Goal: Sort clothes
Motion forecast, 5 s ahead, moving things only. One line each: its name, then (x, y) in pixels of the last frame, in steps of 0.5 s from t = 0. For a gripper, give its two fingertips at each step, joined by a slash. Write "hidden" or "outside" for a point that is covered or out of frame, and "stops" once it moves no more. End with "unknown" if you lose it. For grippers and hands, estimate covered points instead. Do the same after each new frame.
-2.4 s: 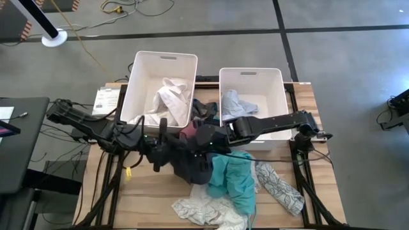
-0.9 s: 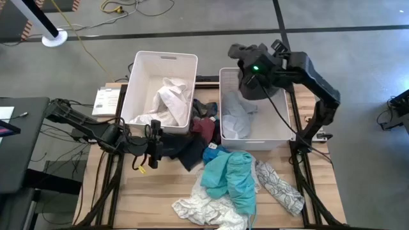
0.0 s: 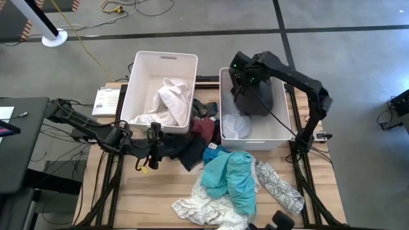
dark gray garment: (252, 93) (249, 102) (248, 105) stops
robot's left gripper: (174, 138)/(173, 150) (175, 137)/(174, 149) (177, 137)/(176, 149) (183, 148)/(179, 159) (198, 158)/(193, 169) (201, 161)/(196, 171) stops
robot's right gripper: (251, 81)/(251, 81) (246, 100)/(247, 100) (245, 108)/(246, 107) (244, 110)/(246, 108) (241, 110)/(245, 103) (239, 103)/(243, 95) (244, 112)/(247, 103) (251, 151)/(250, 140) (252, 183)/(252, 171) (252, 196)/(255, 185) (243, 195)/(248, 185)

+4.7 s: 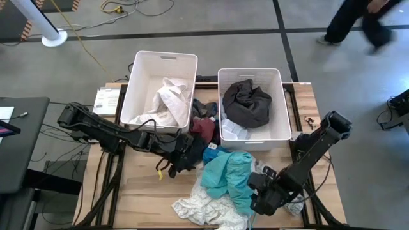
turquoise garment: (231, 179) (227, 177) (223, 175) (217, 171) (211, 169) (209, 169) (210, 170) (213, 170) (220, 163) (220, 152) (225, 149)
robot's left gripper: (201, 158)/(196, 168) (201, 161)/(194, 171) (201, 161)/(195, 171) (205, 159)/(200, 170) (207, 158)/(201, 169) (215, 164)/(205, 177) (214, 168)/(212, 171) (215, 164)/(214, 165) (221, 160)/(220, 161) (216, 148)/(215, 148) (220, 150)/(220, 150)
robot's right gripper: (250, 198)/(254, 187) (239, 192)/(244, 182) (232, 183)/(233, 182) (233, 176)/(233, 176) (222, 171)/(222, 171) (214, 168)/(214, 168) (213, 168)/(213, 168) (221, 171)/(220, 167) (227, 178)/(230, 164) (232, 177)/(237, 162) (243, 164)/(249, 148)

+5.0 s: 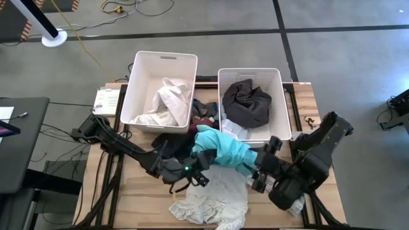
turquoise garment: (225, 149) (229, 156) (222, 153) (223, 140) (235, 121) (241, 97) (244, 80) (249, 68) (252, 73) (254, 85) (258, 95)
robot's left gripper: (220, 150)/(220, 150) (223, 162)/(223, 162) (223, 162)/(223, 162) (226, 152)/(226, 151) (213, 118)/(216, 124) (201, 99)/(203, 111) (201, 98)/(202, 111) (201, 100)/(200, 113) (201, 107)/(199, 119) (199, 108)/(198, 120) (199, 114)/(196, 125)
robot's right gripper: (243, 164)/(249, 148) (247, 166)/(250, 149) (230, 170)/(230, 153) (229, 161)/(229, 159) (241, 140)/(242, 138) (246, 115)/(247, 113) (249, 95)/(250, 94) (257, 82)/(258, 81) (258, 85)/(259, 84) (261, 103)/(262, 101) (260, 114)/(261, 113)

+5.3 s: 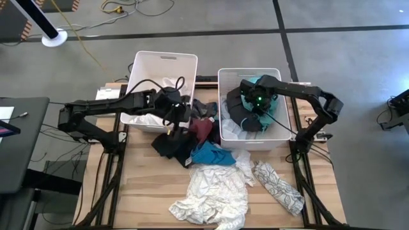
robot's left gripper: (198, 119)/(194, 131) (197, 127)/(192, 139) (195, 143)/(188, 154) (194, 145)/(187, 156) (190, 146)/(184, 157) (188, 148)/(182, 158) (188, 151)/(182, 161) (188, 151)/(183, 162) (188, 151)/(183, 162) (188, 156)/(183, 167) (194, 165)/(189, 177)
robot's right gripper: (259, 116)/(260, 114) (257, 116)/(262, 111) (257, 112)/(264, 105) (251, 109)/(257, 101) (248, 127)/(249, 116) (240, 161)/(237, 148) (232, 190)/(228, 178) (224, 196)/(220, 183) (222, 199)/(217, 182) (222, 191)/(221, 189) (221, 183)/(221, 183)

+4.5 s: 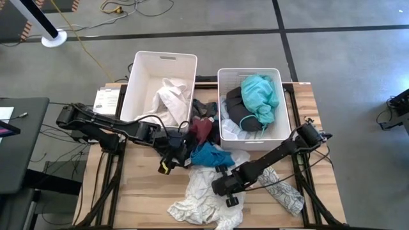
crumpled white garment: (212, 196) (216, 189) (221, 181) (228, 180) (231, 183) (229, 181) (219, 167) (204, 154) (192, 151) (190, 150) (192, 141)
blue garment: (211, 155) (212, 155) (213, 155) (214, 155) (214, 157) (215, 159) (216, 162) stops
robot's left gripper: (188, 156)/(183, 167) (194, 165)/(189, 177) (206, 169)/(200, 186) (224, 169)/(219, 187) (227, 175)/(225, 184) (226, 177)/(225, 181) (212, 163)/(212, 167) (194, 151)/(194, 155) (179, 148)/(180, 152) (178, 147)/(179, 151) (180, 130)/(181, 133)
robot's right gripper: (222, 191)/(221, 189) (221, 183)/(221, 183) (225, 173)/(225, 173) (223, 175)/(223, 175) (221, 176)/(221, 176) (220, 174)/(220, 173) (221, 165)/(219, 153) (225, 152)/(226, 134) (220, 139)/(224, 124) (205, 143)/(206, 129) (199, 153)/(199, 152)

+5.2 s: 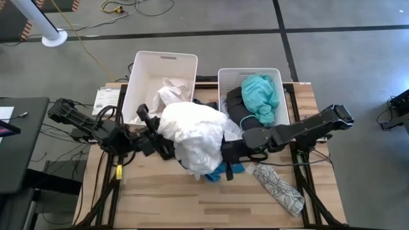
crumpled white garment: (193, 136) (192, 101) (181, 82) (175, 73) (175, 72) (176, 73) (174, 80) (172, 86) (171, 85) stops
robot's left gripper: (180, 120)/(182, 123) (180, 88)/(181, 91) (171, 68)/(172, 70) (162, 62)/(163, 64) (164, 66)/(167, 70) (159, 61)/(166, 72) (153, 60)/(161, 71) (172, 76)/(176, 88) (173, 77)/(173, 78) (160, 76)/(160, 77) (156, 76)/(161, 84)
robot's right gripper: (199, 156)/(199, 155) (193, 114)/(193, 114) (182, 98)/(182, 98) (174, 84)/(174, 84) (176, 78)/(176, 78) (176, 86)/(177, 80) (178, 85)/(180, 76) (179, 84)/(182, 75) (182, 91)/(184, 82) (192, 92)/(193, 83) (199, 95)/(199, 85)

